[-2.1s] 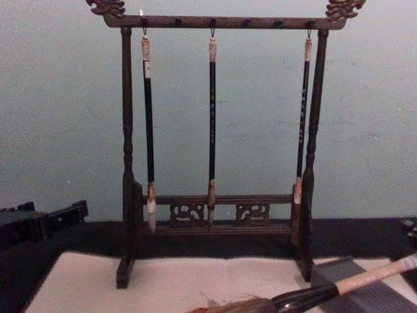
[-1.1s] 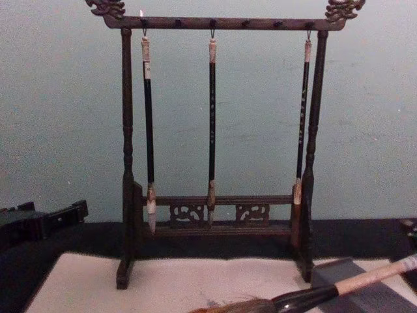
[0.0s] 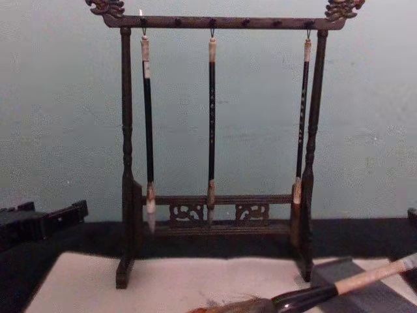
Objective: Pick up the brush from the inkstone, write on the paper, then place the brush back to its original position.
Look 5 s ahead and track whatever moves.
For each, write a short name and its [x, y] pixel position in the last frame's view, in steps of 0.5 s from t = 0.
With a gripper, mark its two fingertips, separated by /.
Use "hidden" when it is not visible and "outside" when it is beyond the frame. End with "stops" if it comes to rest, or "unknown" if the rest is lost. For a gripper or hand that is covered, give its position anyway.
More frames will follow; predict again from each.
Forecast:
right gripper: [416, 228]/[410, 215] outside outside outside outside outside outside outside outside outside [404, 287]/[390, 245]

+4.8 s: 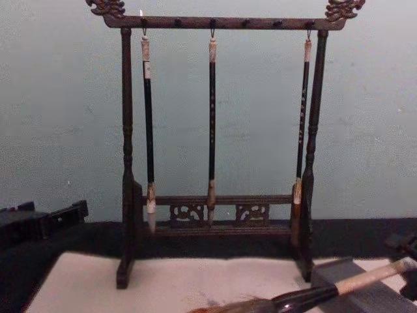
large calligraphy brush with wooden handle: [314, 295] [314, 295] [314, 295] [315, 296] [311, 291] [305, 283] [298, 271] [308, 242] [317, 234] [317, 235] [281, 250]
right gripper: [405, 287]/[389, 243] [403, 286]/[391, 248] [399, 275]/[393, 258] [397, 267]/[393, 259] [386, 251]/[385, 247] [371, 232]/[373, 229] [356, 209]/[361, 208] [348, 168]/[353, 169] [330, 141]/[336, 142] [307, 127]/[312, 126] [271, 141]/[276, 139]

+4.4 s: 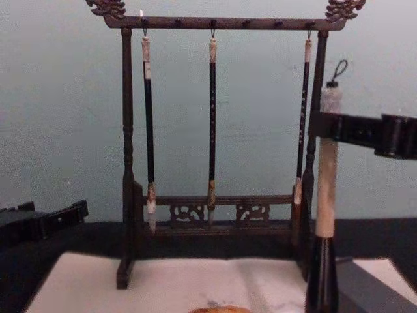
large calligraphy brush with wooden handle: [324, 231] [288, 247] [251, 262] [215, 277] [232, 281] [250, 282] [276, 269] [288, 258] [242, 264] [211, 283] [228, 288]
right gripper: [314, 124]/[319, 124] [278, 138]/[283, 136] [242, 152]/[248, 149] [205, 166]/[212, 162] [231, 175]/[237, 171] [257, 180]/[263, 177] [284, 167]/[291, 164] [287, 148]/[295, 146] [237, 148]/[244, 146] [205, 170]/[213, 168] [230, 181]/[237, 178]

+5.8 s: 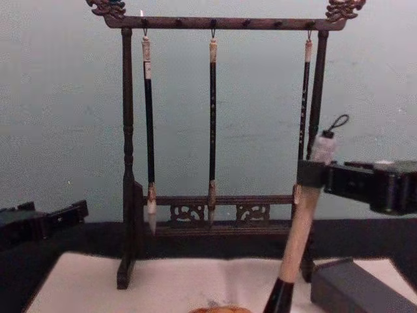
large calligraphy brush with wooden handle: [288, 274] [266, 255] [243, 236] [222, 214] [213, 188] [223, 190] [232, 206] [243, 214] [253, 222] [271, 230] [287, 238]
right gripper: [302, 173]/[309, 171] [272, 147]/[279, 146] [243, 121]/[250, 120] [218, 94]/[225, 95] [214, 75]/[221, 78] [227, 86]/[233, 88] [239, 111]/[245, 112] [254, 130]/[260, 131] [270, 149]/[276, 149] [292, 161]/[298, 161] [312, 173]/[318, 173]

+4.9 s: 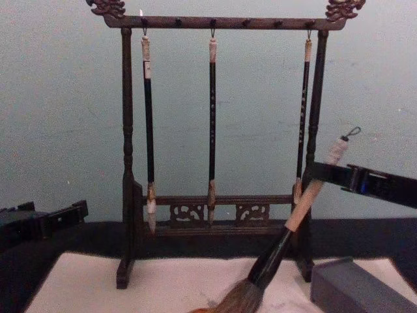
large calligraphy brush with wooden handle: [285, 236] [292, 247] [299, 263] [306, 274] [306, 273] [305, 270] [302, 268] [307, 271] [309, 274] [310, 277] [312, 297]
right gripper: [309, 170]/[315, 170] [324, 186]/[330, 186] [341, 207]/[347, 207] [354, 225]/[359, 224] [355, 232]/[356, 229] [352, 236]/[348, 231] [370, 235]/[338, 224] [383, 243]/[350, 233] [398, 248]/[361, 231] [413, 252]/[371, 225] [416, 252]/[375, 223]

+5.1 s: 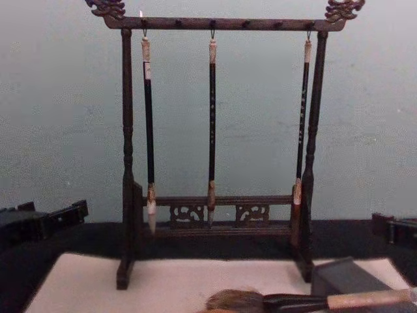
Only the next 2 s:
right gripper: [416, 252]/[375, 222] [416, 238]/[382, 205] [395, 243]/[392, 206] [373, 248]/[401, 206] [352, 252]/[410, 207]

